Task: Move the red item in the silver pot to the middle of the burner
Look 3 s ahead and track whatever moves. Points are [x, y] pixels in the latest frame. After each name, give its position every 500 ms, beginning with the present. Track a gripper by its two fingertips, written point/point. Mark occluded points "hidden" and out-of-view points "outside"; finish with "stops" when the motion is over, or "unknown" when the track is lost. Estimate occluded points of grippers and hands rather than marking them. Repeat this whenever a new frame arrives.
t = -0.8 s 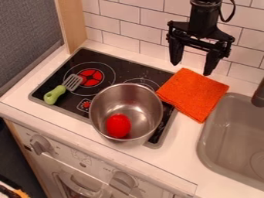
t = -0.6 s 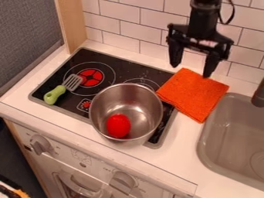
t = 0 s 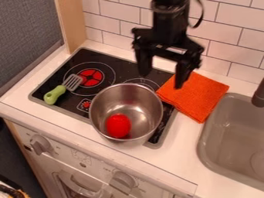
red ball: [118, 126] [118, 126] [119, 126] [119, 129] [127, 101] [117, 80] [111, 68]
black robot gripper: [144, 76]/[178, 88] [122, 102]/[151, 118] [111, 115]/[139, 131] [107, 123]/[131, 138] [114, 97]/[139, 106] [105, 78]/[129, 85] [100, 67]/[122, 73]

